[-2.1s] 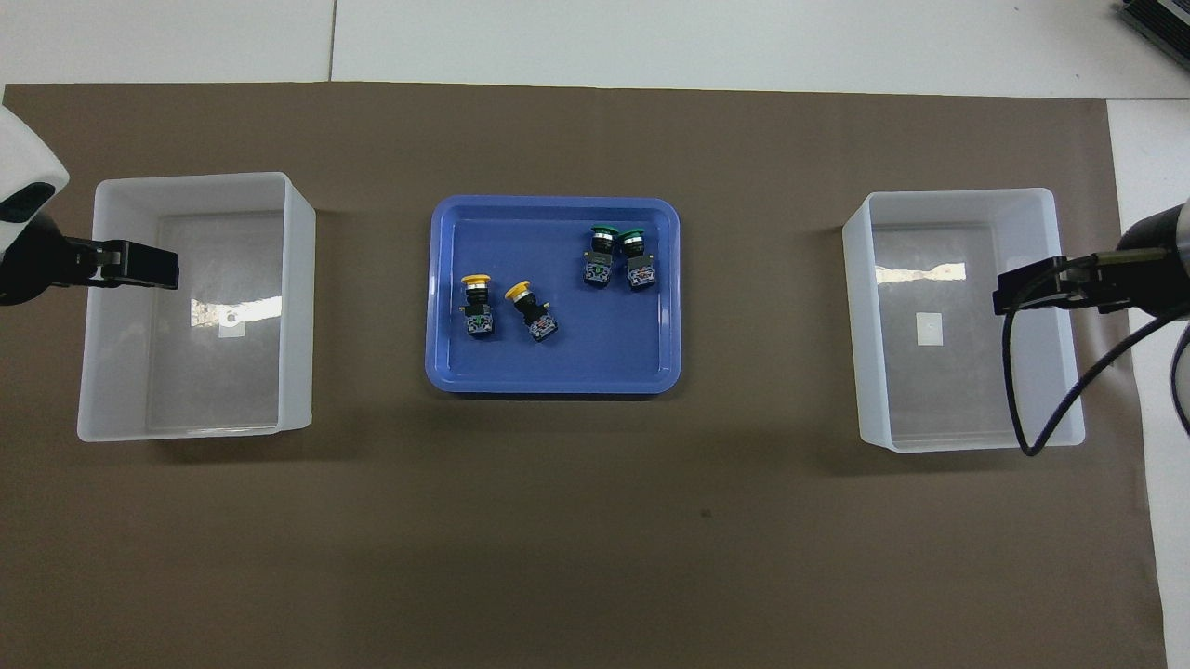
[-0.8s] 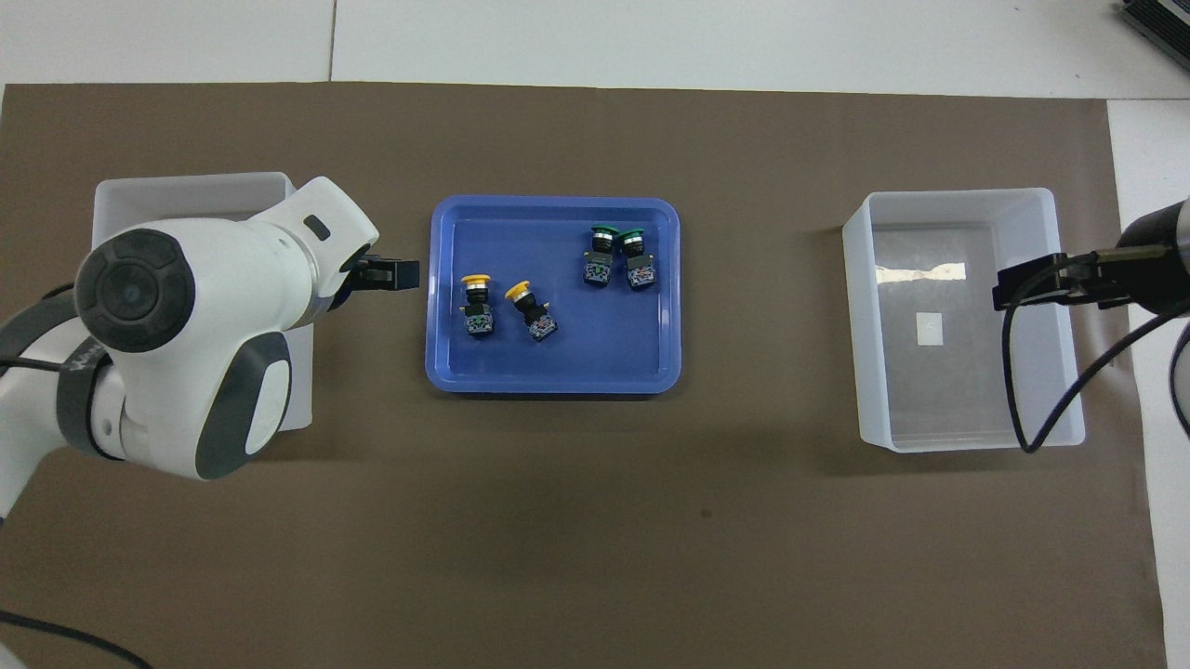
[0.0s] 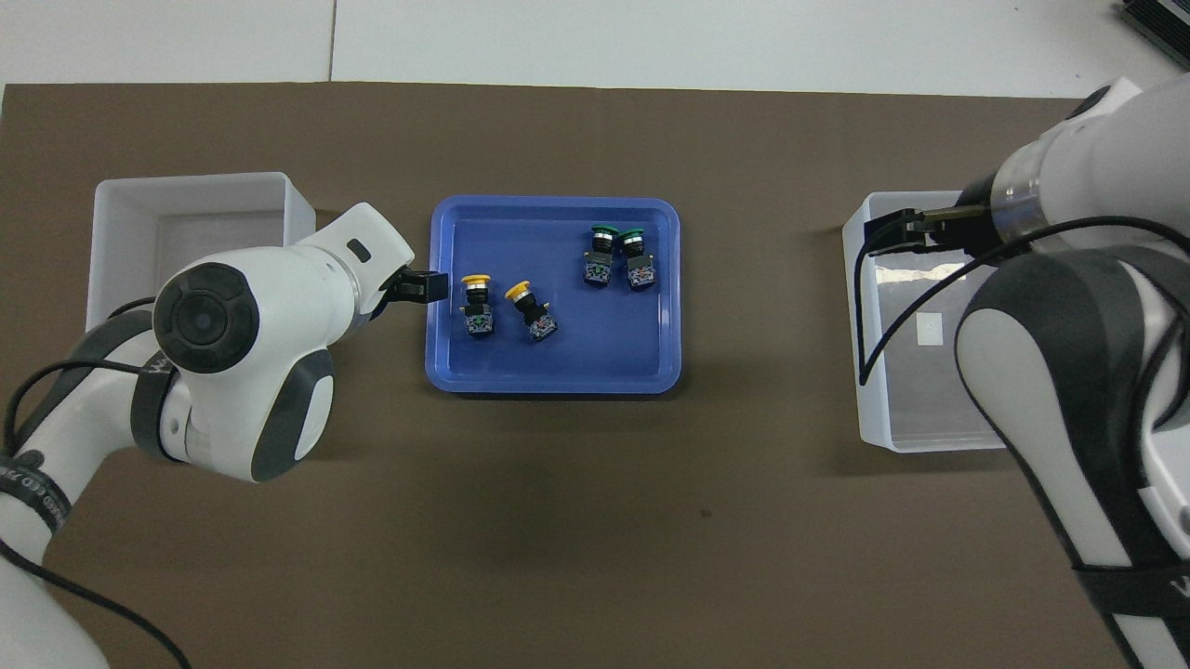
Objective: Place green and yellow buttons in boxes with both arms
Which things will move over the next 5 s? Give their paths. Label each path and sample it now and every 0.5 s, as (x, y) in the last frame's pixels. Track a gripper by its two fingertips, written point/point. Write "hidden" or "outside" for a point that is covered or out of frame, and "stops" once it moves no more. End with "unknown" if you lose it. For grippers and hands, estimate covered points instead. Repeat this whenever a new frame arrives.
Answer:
yellow push button: (478, 305) (478, 305) (478, 305) (478, 305) (478, 303) (475, 294) (425, 236) (311, 215) (185, 218) (122, 249) (180, 291)
green push button: (601, 255) (601, 255) (601, 255) (601, 255) (601, 255) (601, 255) hidden hidden hidden (816, 231) (896, 256)
robot's left gripper: (429, 275)/(357, 271) (479, 291)/(413, 289) (514, 290)/(451, 293) (508, 291)/(458, 294) (493, 292)/(472, 293) (487, 275)/(466, 276) (435, 221)/(412, 225) (309, 188)/(282, 192) (176, 187)/(146, 188) (121, 230)/(92, 228) (175, 281)/(148, 279)
robot's right gripper: (968, 243)/(879, 246) (819, 243)/(743, 237) (729, 260)/(659, 248) (677, 268)/(611, 254) (653, 265)/(591, 255) (634, 257)/(582, 248) (613, 270)/(580, 265) (607, 271)/(580, 268) (662, 237)/(633, 231) (829, 255)/(799, 247) (936, 266)/(905, 262)

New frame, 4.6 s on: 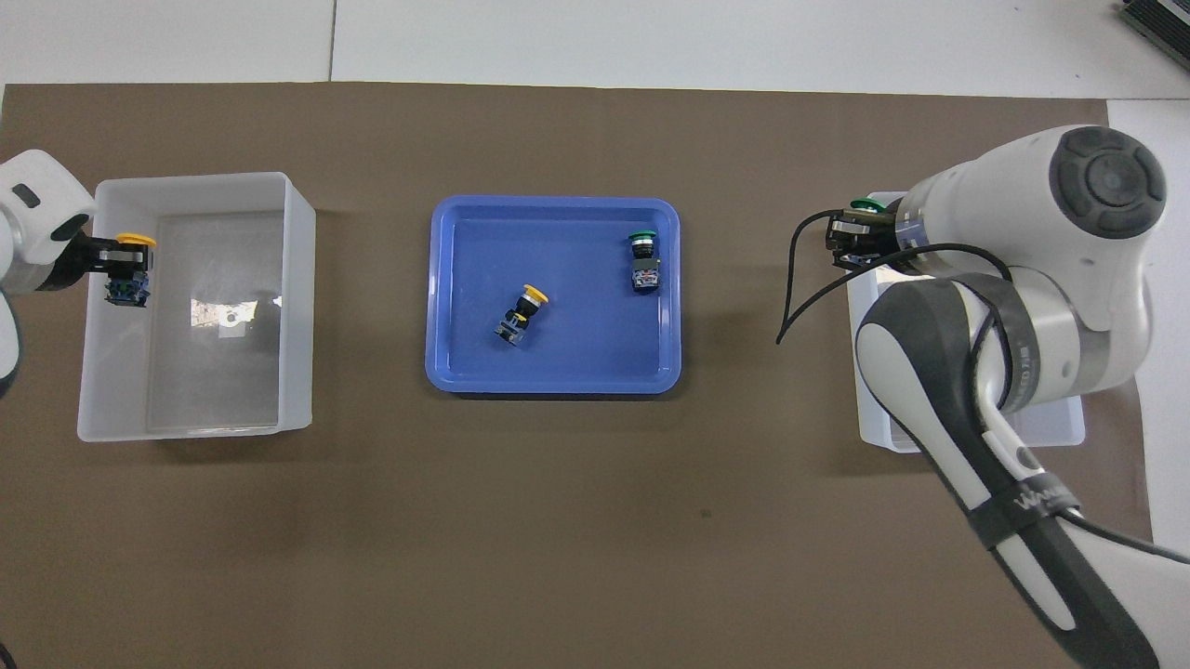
yellow push button: (128, 269) (201, 300) (248, 316) stops
yellow push button: (523, 314) (523, 314) (523, 314) (523, 314) (523, 314) (523, 314) (523, 314) (523, 314) hidden hidden (497, 289)
green push button: (861, 234) (910, 266) (925, 286) (901, 288) (896, 288) (894, 288) hidden (894, 288) stops
robot's left gripper: (140, 255)/(113, 254) (193, 295)/(168, 294) (265, 303)/(242, 302) (255, 260)/(187, 257) (234, 191)/(147, 187) (403, 223)/(325, 220) (453, 263)/(381, 260) (524, 292)/(461, 293) (540, 301)/(478, 304) (544, 324)/(485, 327) (521, 323)/(498, 324)
robot's right gripper: (869, 255)/(838, 248) (950, 278)/(919, 277) (944, 300)/(917, 303) (918, 302)/(892, 306) (954, 274)/(890, 284) (945, 248)/(871, 251) (808, 235)/(736, 233) (694, 229)/(631, 230) (669, 244)/(610, 250) (673, 255)/(619, 262) (656, 265)/(605, 273)

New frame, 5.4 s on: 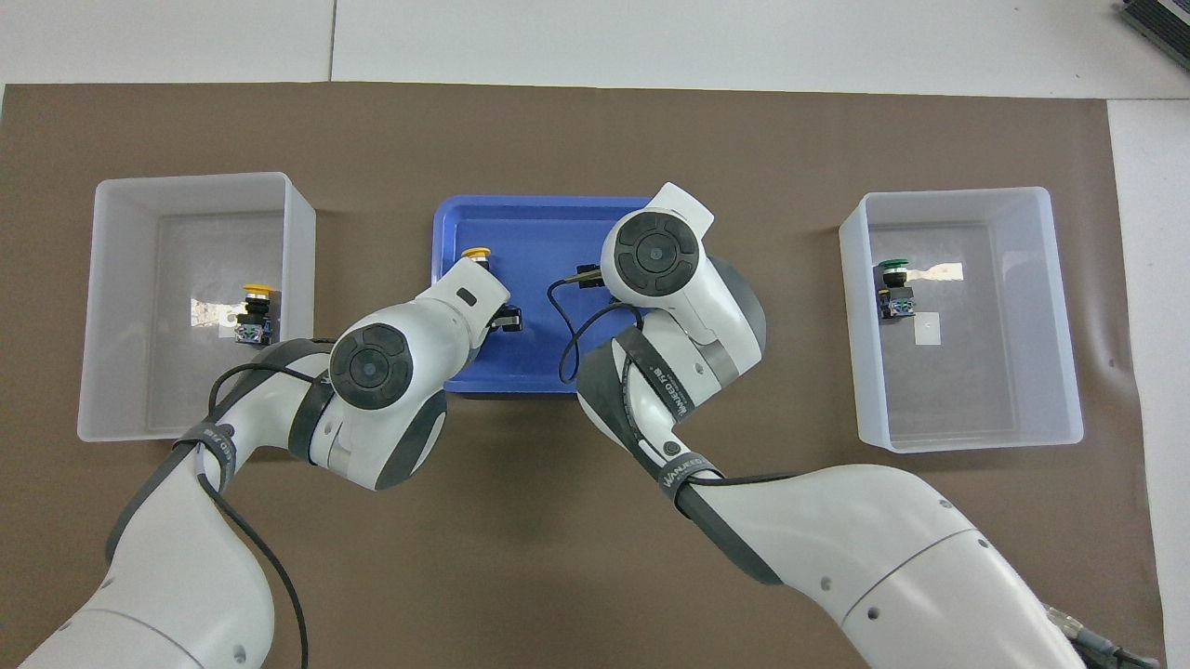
yellow push button: (478, 277) (439, 209) (376, 138) (271, 120) (189, 143) (142, 184) (120, 233) (147, 260) (183, 268) stops
green push button: hidden hidden (664, 229) (821, 237) (953, 292) (963, 300) (950, 295) stops
robot's left gripper: (498, 308)/(475, 310) (465, 241)/(440, 245) (405, 175)/(379, 181) (300, 162)/(270, 167) (220, 188)/(188, 192) (170, 232)/(137, 234) (122, 286)/(91, 286) (160, 303)/(131, 302) (200, 302)/(173, 302) (190, 238)/(112, 235) (176, 170)/(80, 158)
robot's right gripper: (659, 269)/(608, 276) (656, 276)/(617, 279) (678, 242)/(649, 240) (835, 253)/(803, 249) (972, 306)/(941, 305) (982, 309)/(954, 312) (978, 301)/(936, 307) (1028, 273)/(958, 283) (1123, 251)/(1037, 253) (1152, 270)/(1055, 268) (1119, 295)/(1020, 295)

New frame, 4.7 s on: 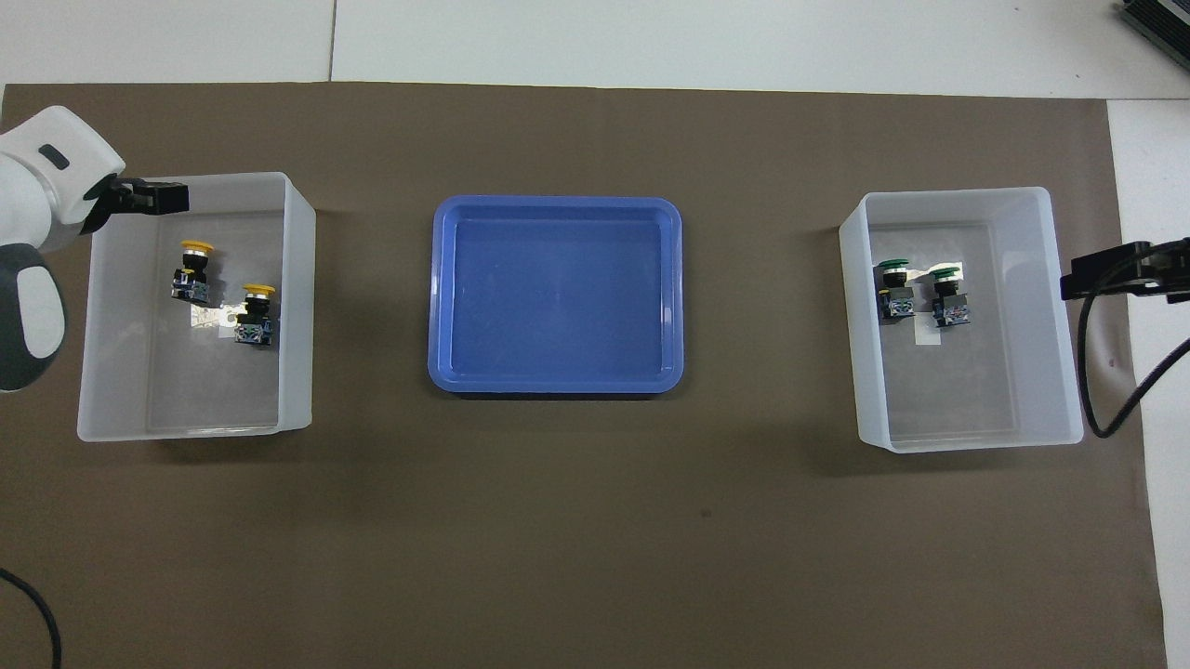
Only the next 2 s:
robot's left gripper: (172, 190)/(86, 184) (163, 202)/(57, 187) (145, 305)/(34, 290) (189, 296)/(88, 293) (181, 291)/(83, 294)
robot's right gripper: (1171, 291)/(1071, 288) (1108, 297)/(1010, 298) (1110, 305)/(1012, 305) stops

